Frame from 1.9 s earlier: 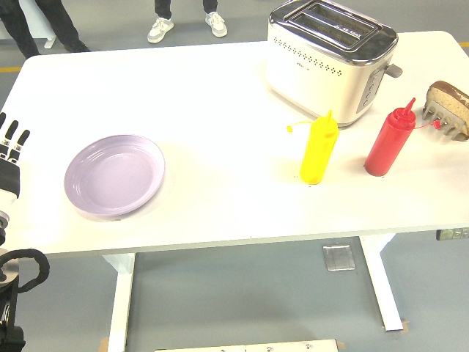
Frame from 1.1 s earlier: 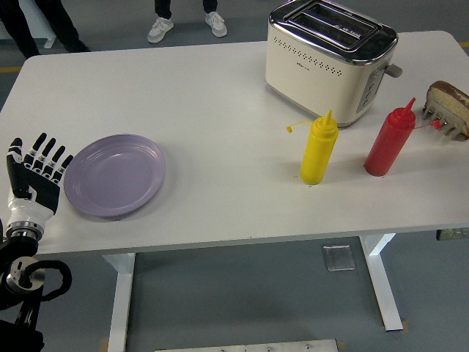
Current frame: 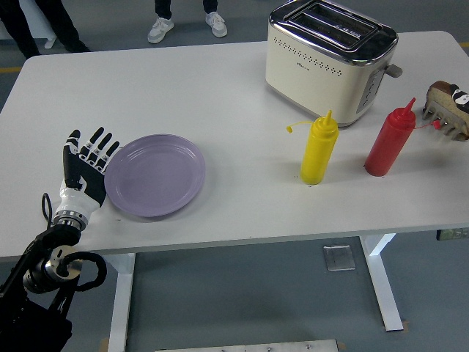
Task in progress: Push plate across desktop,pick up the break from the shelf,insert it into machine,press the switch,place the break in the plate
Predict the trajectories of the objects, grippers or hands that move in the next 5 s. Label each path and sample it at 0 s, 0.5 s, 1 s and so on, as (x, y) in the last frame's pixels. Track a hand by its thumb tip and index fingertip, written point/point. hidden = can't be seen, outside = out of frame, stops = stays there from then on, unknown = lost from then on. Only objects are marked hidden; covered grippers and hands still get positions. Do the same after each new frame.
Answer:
purple plate: (155, 175) (178, 176) (200, 176) (207, 173) (208, 172) (214, 172) (216, 172) (220, 173) (227, 175) (231, 176) (232, 176)
slice of bread: (450, 108) (451, 108) (458, 109) (461, 107) (461, 106) (461, 104) (461, 102) (460, 101) (458, 93) (457, 83) (457, 47)
grey toaster lever: (394, 70) (395, 71) (406, 72) (411, 71) stops
left robot hand: (77, 131)/(102, 128) (104, 127)/(129, 125) (130, 122)/(155, 122) (139, 118)/(163, 119) (141, 116)/(165, 117) (144, 110)/(168, 112) (148, 103)/(172, 104) (152, 102)/(176, 104) (156, 105)/(181, 106) (155, 98)/(181, 100) (101, 73)/(131, 69)
right robot hand: (451, 87)/(468, 57) (438, 101)/(456, 66) (440, 97)/(458, 62) (451, 95)/(466, 67) (459, 96)/(468, 75) (467, 94)/(468, 75) outside outside outside outside outside

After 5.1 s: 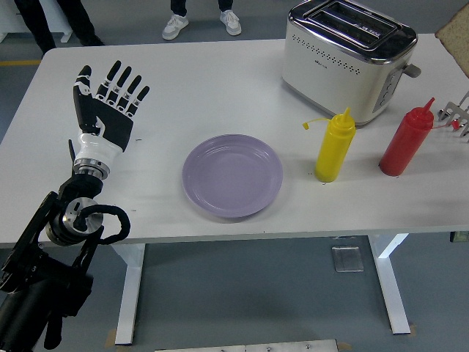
slice of bread: (457, 38) (453, 2) hidden (362, 3) (357, 9) (358, 17) (350, 19) (347, 22) stops
left robot hand: (88, 67)/(119, 62) (10, 78)/(47, 64) (0, 87)/(13, 70) (0, 86)/(16, 70) (0, 84)/(16, 69) (0, 83)/(15, 67) (0, 82)/(15, 66) (0, 83)/(16, 67) (0, 88)/(13, 73) (0, 97)/(14, 83) (0, 100)/(16, 87)
right robot hand: outside outside outside outside outside (362, 2)/(368, 0) (355, 5)/(362, 0) outside outside (448, 32)/(437, 26) (440, 45)/(429, 41)

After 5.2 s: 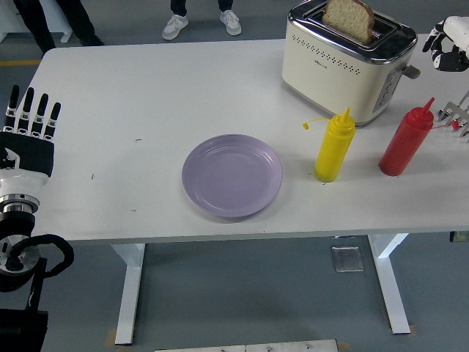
slice of bread: (348, 23) (348, 23) (347, 27) (345, 35) (342, 41) (346, 28) (347, 24) stops
grey toaster lever: (412, 72) (412, 72) (409, 76) (404, 85) (400, 93) (408, 77) (412, 72) (412, 72) (412, 72) (412, 72) hidden
left robot hand: (0, 99)/(16, 86) (0, 97)/(17, 84) (0, 96)/(18, 82) (0, 97)/(19, 84) (0, 99)/(22, 85) (0, 97)/(21, 84) (0, 96)/(20, 83) (0, 96)/(19, 83) (0, 97)/(19, 84) (0, 94)/(19, 81) (0, 91)/(21, 77)
right robot hand: (435, 53)/(424, 51) (424, 66)/(413, 66) (417, 72)/(407, 73) (411, 82)/(401, 83) (406, 92)/(396, 90) (418, 75)/(409, 74) (434, 41)/(438, 18) (393, 20)/(400, 3) (338, 4)/(344, 0) (337, 16)/(344, 0) (335, 25)/(347, 0)

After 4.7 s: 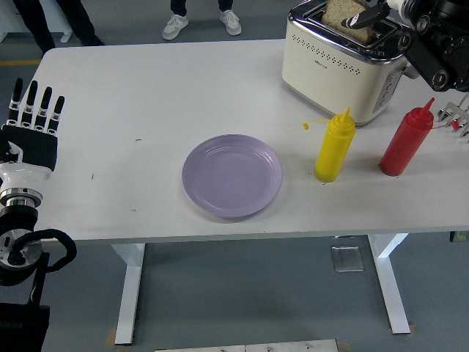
slice of bread: (347, 23) (347, 23) (346, 24) (351, 18) (372, 1) (294, 1) (215, 86) (220, 132) (228, 161) (237, 166) (236, 176)
right robot hand: (342, 23)/(350, 0) (331, 26)/(344, 0) (334, 18)/(346, 2) (339, 11)/(350, 1) outside outside (200, 58)/(195, 44) (205, 107)/(201, 95) (215, 137)/(212, 127) (226, 141)/(224, 130) (222, 139)/(216, 114)

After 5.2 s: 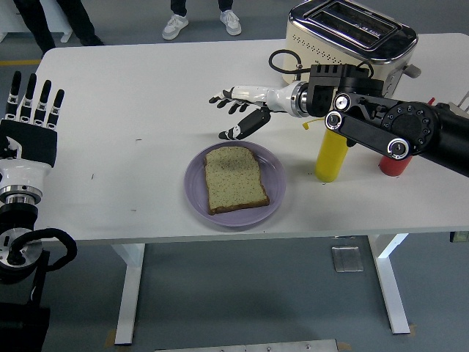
left robot hand: (0, 87)/(18, 72) (0, 86)/(20, 71) (0, 86)/(19, 70) (0, 86)/(15, 70) (0, 87)/(11, 71) (0, 89)/(13, 73) (0, 94)/(16, 78) stops
right robot hand: (219, 136)/(210, 101) (261, 66)/(253, 50) (370, 0)/(363, 0) outside outside outside outside outside outside outside outside

